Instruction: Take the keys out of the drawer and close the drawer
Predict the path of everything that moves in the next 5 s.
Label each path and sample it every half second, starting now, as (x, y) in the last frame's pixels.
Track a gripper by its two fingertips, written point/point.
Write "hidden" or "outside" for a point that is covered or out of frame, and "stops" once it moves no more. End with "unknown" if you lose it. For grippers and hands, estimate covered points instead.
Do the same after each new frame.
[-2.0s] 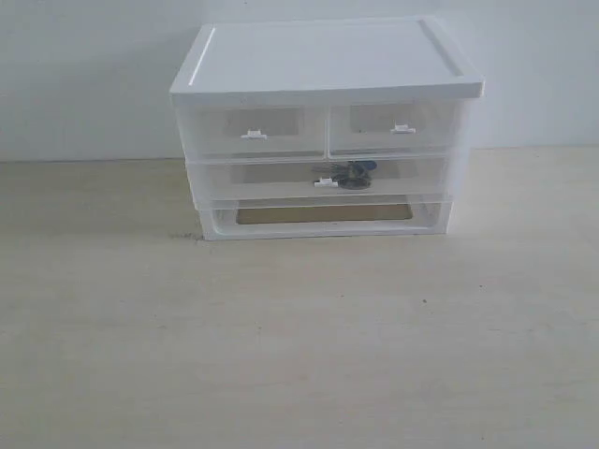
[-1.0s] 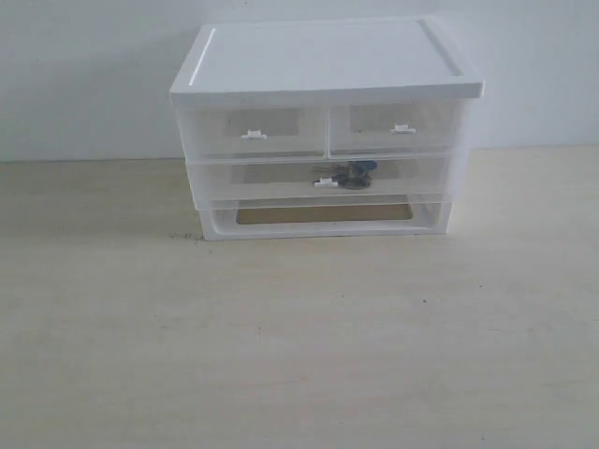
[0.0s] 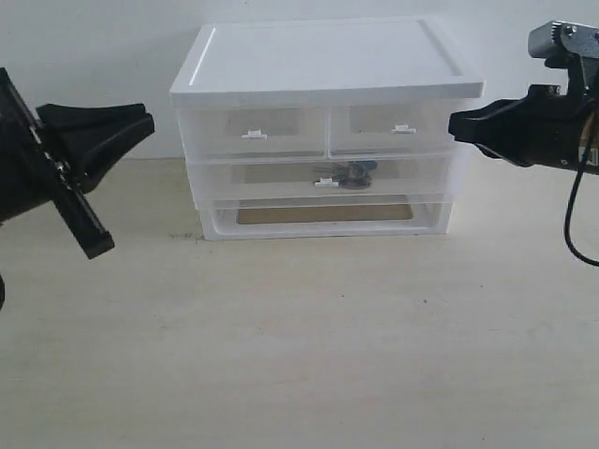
bunch of keys with blue fob: (346, 175) (346, 175) (346, 175) (347, 173) (347, 173) (341, 176) (339, 183) (340, 202) (344, 237) (346, 240) (346, 241)
wide clear plastic drawer: (324, 172) (324, 172) (324, 172) (324, 172) (323, 172) (317, 173) (315, 181) (316, 199) (319, 230) (322, 233) (323, 235)
robot's left gripper: (142, 116)/(145, 120) (275, 148)/(286, 201) (331, 165)/(328, 206) (342, 166)/(338, 188) (338, 180)/(338, 183) (324, 185)/(323, 188) (323, 187)/(322, 191) (332, 220)/(331, 224) (332, 252)/(332, 256) (348, 234)/(355, 276) (360, 135)/(388, 174)
robot's right gripper: (452, 123)/(452, 123) (426, 129)/(426, 129) stops

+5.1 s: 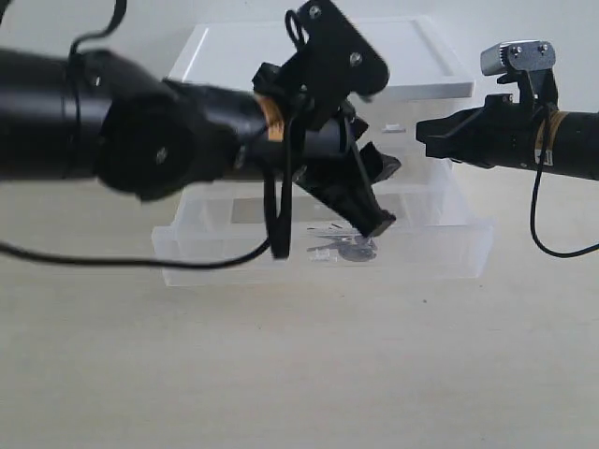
bunch of keys with blue fob: (346, 241) (346, 241) (346, 242) (346, 247) (346, 256) (347, 256) (343, 258) (335, 260) (327, 260) (320, 261) (317, 259)
robot's left gripper: (354, 132)/(383, 167) (340, 192)/(367, 214) (354, 200)/(379, 223) (349, 205)/(376, 236) (350, 215)/(373, 252) (358, 195)/(390, 239) (363, 199)/(395, 244) (345, 216)/(356, 255) (347, 227)/(349, 261) (308, 206)/(316, 238) (318, 225)/(321, 257)

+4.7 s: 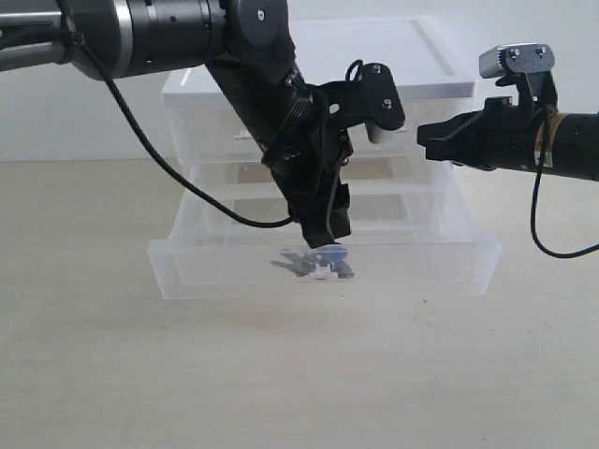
bunch of keys with blue fob: (316, 261) (318, 258) (319, 255) (318, 248) (316, 240) (314, 232) (315, 231) (317, 233) (316, 232) (310, 226) (305, 223)
wide clear plastic drawer: (324, 246) (324, 246) (324, 246) (325, 242) (327, 238) (329, 233) stops
robot's left gripper: (332, 199)/(339, 232) (317, 212)/(323, 244) (311, 191)/(317, 210) (337, 214)/(345, 248) (311, 202)/(321, 229) (310, 184)/(318, 196) (315, 188)/(336, 224) (296, 185)/(319, 218) (306, 203)/(312, 213) (303, 168)/(305, 170) (288, 171)/(324, 213)
robot's right gripper: (425, 133)/(425, 133) (424, 133)/(424, 133) (425, 133)/(425, 133) (425, 134)/(425, 134) (425, 134)/(425, 134) (425, 134)/(425, 134) (425, 135)/(425, 135) (453, 88)/(453, 88) (465, 69)/(465, 69) stops

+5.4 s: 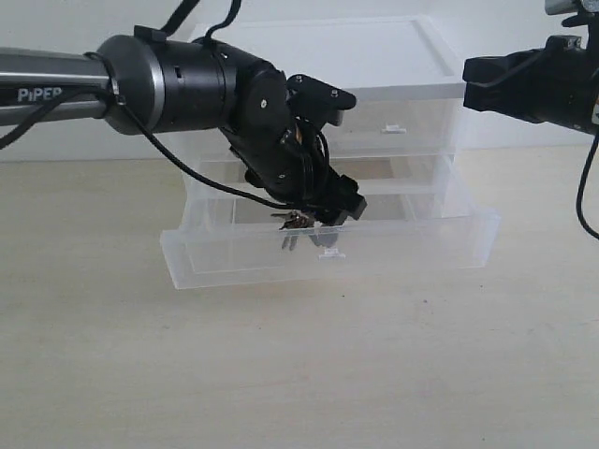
bunch of keys with blue fob: (305, 223) (305, 227) (306, 230) (308, 232) (322, 282) (329, 345) (322, 334) (317, 324) stops
wide clear plastic drawer: (328, 232) (328, 232) (328, 232) (328, 232) (328, 232) (328, 232) (322, 213) (317, 196) (317, 184) (316, 172) (316, 172)
robot's left gripper: (289, 192)/(338, 217) (303, 210)/(317, 218) (322, 158)/(337, 168) (320, 121)/(337, 134) (308, 239)/(322, 257) (320, 303)/(330, 323) (296, 260)/(299, 266) (280, 225)/(282, 228) (287, 191)/(289, 194) (285, 185)/(287, 188) (204, 74)/(208, 77)
robot's right gripper: (468, 67)/(468, 67) (469, 66)/(469, 66) (469, 66)/(469, 66) (470, 66)/(470, 66) (470, 66)/(470, 66) (472, 69)/(472, 69) (474, 68)/(474, 68) (474, 67)/(474, 67) (474, 68)/(474, 68) (474, 68)/(474, 68) (500, 37)/(500, 37)

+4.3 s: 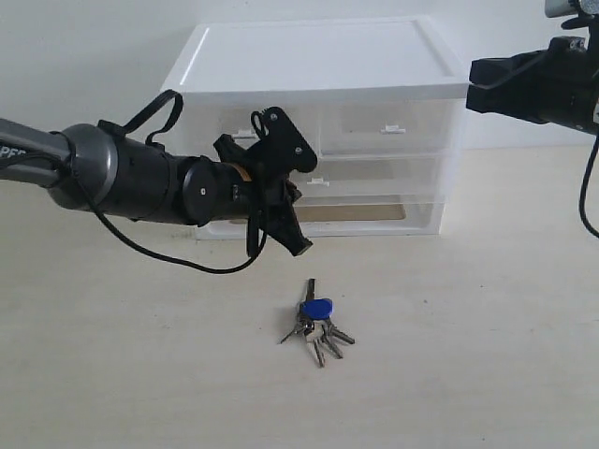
robot's left gripper: (288, 193)/(290, 195) (276, 145)/(278, 148) (59, 8)/(64, 11) outside outside outside outside outside outside outside outside
robot's right gripper: (474, 68)/(474, 68) (471, 73)/(471, 73) outside outside outside stops

